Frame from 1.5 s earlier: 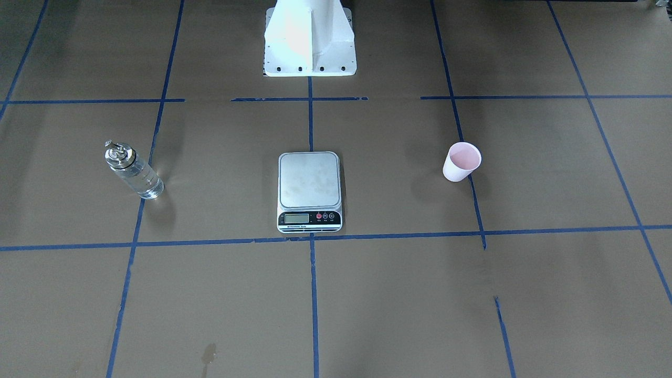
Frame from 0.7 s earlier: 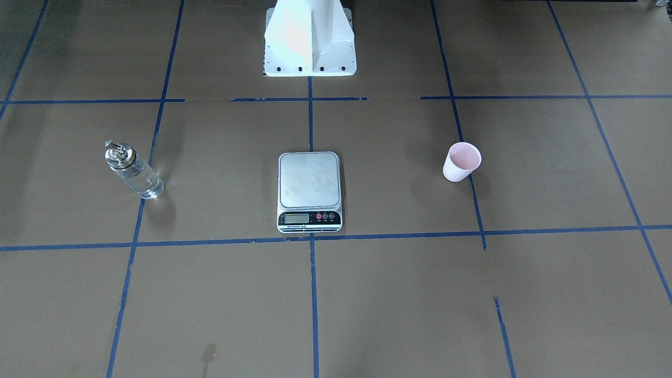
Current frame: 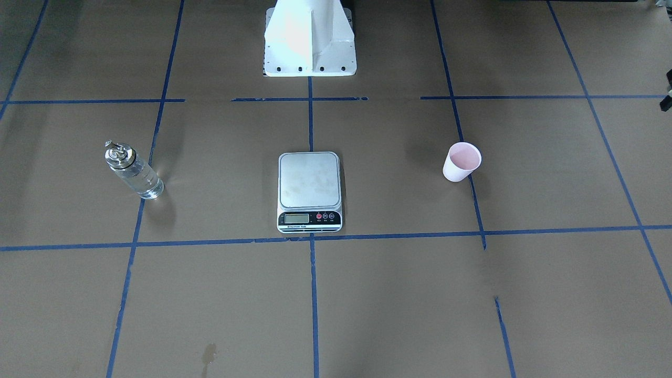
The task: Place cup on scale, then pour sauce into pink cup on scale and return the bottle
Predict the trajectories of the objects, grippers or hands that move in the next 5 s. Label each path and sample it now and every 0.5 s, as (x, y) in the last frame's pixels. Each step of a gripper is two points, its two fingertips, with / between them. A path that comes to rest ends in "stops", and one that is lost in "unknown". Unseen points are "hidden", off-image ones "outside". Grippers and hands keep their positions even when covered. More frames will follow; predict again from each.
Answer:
pink cup: (461, 162) (461, 162) (461, 162) (461, 162) (461, 162) (461, 162) (461, 162) (461, 162) (461, 162) (460, 160) (454, 144)
robot's left gripper: outside/(661, 117) (606, 134)/(564, 125) (540, 143)/(503, 141) (518, 156)/(483, 157) (506, 161)/(471, 162) (499, 161)/(465, 161) (496, 163)/(463, 164) (494, 167)/(464, 167) (488, 167)/(464, 166) (478, 167)/(468, 167) (473, 162)/(471, 162)

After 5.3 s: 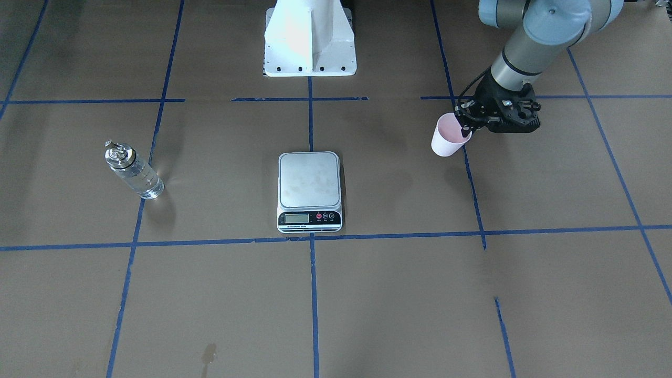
pink cup: (450, 134) (402, 140) (353, 146) (314, 152) (310, 158) (306, 165) stops
robot's left gripper: (466, 141)/(464, 141) (427, 121)/(425, 121) (369, 136)/(367, 136) (328, 150)/(327, 150) (320, 163)/(319, 163) (320, 166)/(318, 166) (320, 165)/(318, 165) (332, 160)/(308, 166) (357, 144)/(317, 150) (410, 118)/(368, 121) (494, 126)/(447, 121)
robot's right gripper: outside outside outside outside outside outside outside outside outside outside (5, 60)/outside

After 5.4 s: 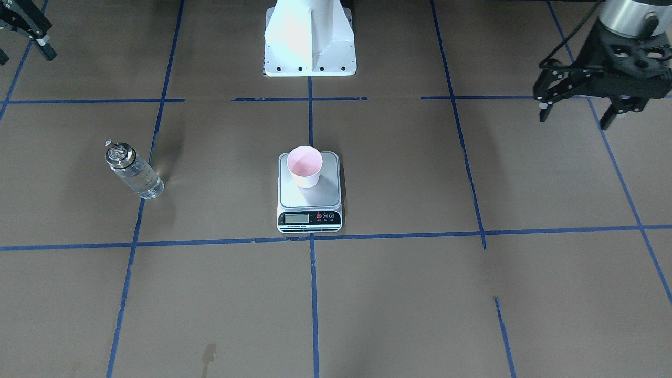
robot's left gripper: (594, 134)/(539, 126) outside/(631, 122) outside outside outside stops
robot's right gripper: (54, 59)/(10, 63) (101, 79)/(57, 82) (125, 89)/(81, 92) (139, 105)/(96, 111) (150, 123)/(108, 127) (156, 135)/(116, 141) (158, 139)/(116, 144) (166, 148)/(125, 153) (158, 157)/(116, 160) (160, 169)/(119, 171) (157, 173)/(115, 175)

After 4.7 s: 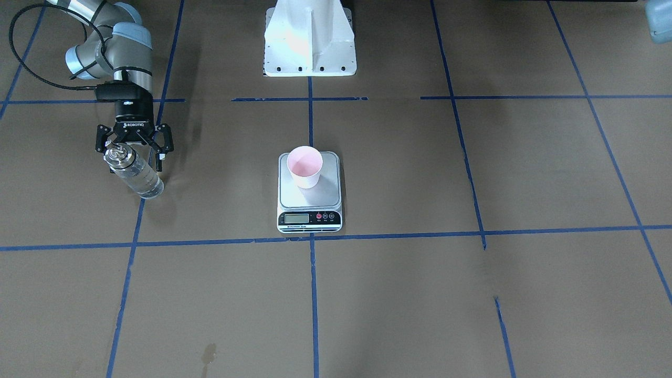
clear glass bottle with metal spout: (134, 171) (134, 171) (134, 171) (134, 171) (134, 171) (133, 170) (134, 168) (136, 165) (155, 167) (179, 170) (208, 169)
robot's right gripper: (158, 172)/(116, 174) (156, 174)/(114, 176) (158, 179)/(116, 180) (159, 181)/(119, 182) (153, 186)/(121, 187) (153, 187)/(122, 189) (158, 180)/(125, 184) (161, 180)/(127, 184) (174, 185)/(139, 186) (198, 188)/(166, 185) (233, 184)/(206, 180)

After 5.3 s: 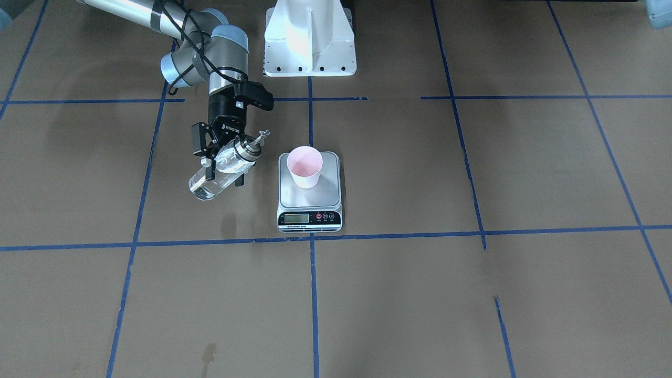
robot's right gripper: (240, 184)/(214, 179) (236, 185)/(215, 178) (237, 184)/(220, 174) (232, 184)/(219, 171) (224, 187)/(215, 173) (224, 186)/(216, 171) (225, 185)/(218, 169) stops

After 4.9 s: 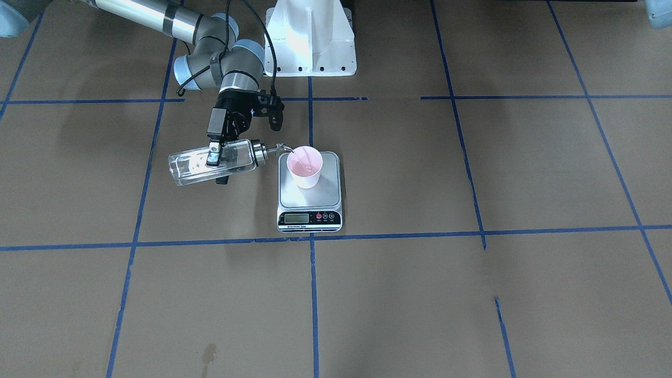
clear glass bottle with metal spout: (219, 161) (221, 159) (222, 157) (224, 154) (227, 153) (231, 151) (229, 150) (218, 149) (204, 151) (176, 159) (147, 167)
robot's right gripper: (223, 181)/(216, 165) (225, 178)/(218, 161) (227, 176)/(219, 159) (229, 174)/(220, 157) (232, 173)/(220, 156) (241, 169)/(222, 155) (247, 168)/(222, 160) (239, 164)/(209, 160) (222, 167)/(190, 167) (183, 177)/(149, 178) (149, 188)/(116, 188)

